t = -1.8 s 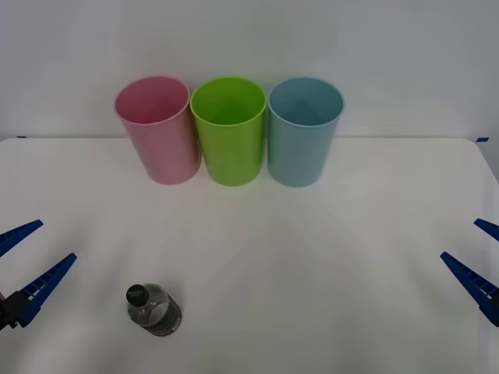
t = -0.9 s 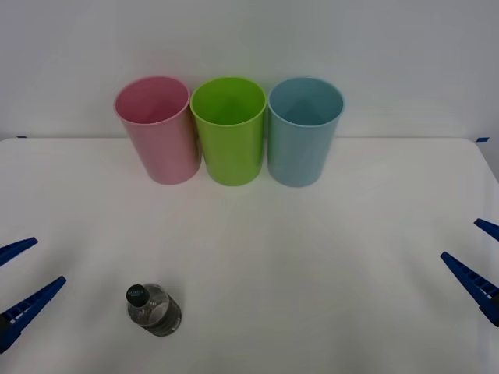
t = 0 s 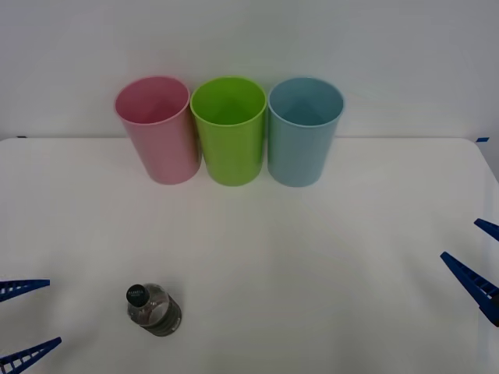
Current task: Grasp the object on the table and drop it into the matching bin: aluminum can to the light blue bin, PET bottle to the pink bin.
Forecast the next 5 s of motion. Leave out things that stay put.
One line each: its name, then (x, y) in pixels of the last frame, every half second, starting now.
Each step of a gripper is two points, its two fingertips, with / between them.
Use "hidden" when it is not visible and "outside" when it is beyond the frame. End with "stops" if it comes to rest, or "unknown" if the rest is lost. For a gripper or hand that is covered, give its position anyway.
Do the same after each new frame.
clear PET bottle with dark cap: (154, 310) (154, 310) (154, 310) (154, 310) (154, 310) (153, 309) (151, 306) (139, 302) (91, 305) (44, 282) (39, 207)
robot's left gripper: (57, 338)/(47, 285) (89, 346)/(82, 291) (117, 337)/(109, 285) (141, 337)/(133, 284) (160, 335)/(152, 282) (167, 330)/(158, 278) (165, 317)/(160, 289) (154, 305)/(152, 296) (109, 308)/(107, 299) (55, 285)/(51, 278) (48, 203)/(43, 198)

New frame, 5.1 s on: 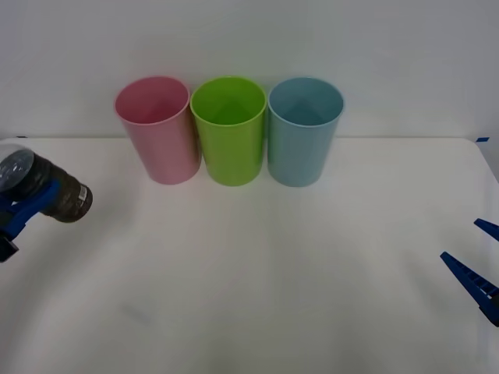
clear PET bottle with dark cap: (41, 184) (63, 136) (86, 88) (108, 43) (121, 41) (136, 82) (151, 130) (155, 136) (157, 135) stops
robot's left gripper: (51, 179)/(45, 174) (63, 105)/(55, 102) (94, 58)/(84, 56) (120, 42)/(112, 40) (133, 37)/(124, 35) (146, 40)/(112, 33) (152, 52)/(107, 41) (126, 87)/(84, 77) (83, 152)/(43, 134) (48, 220)/(10, 191) (27, 273)/outside

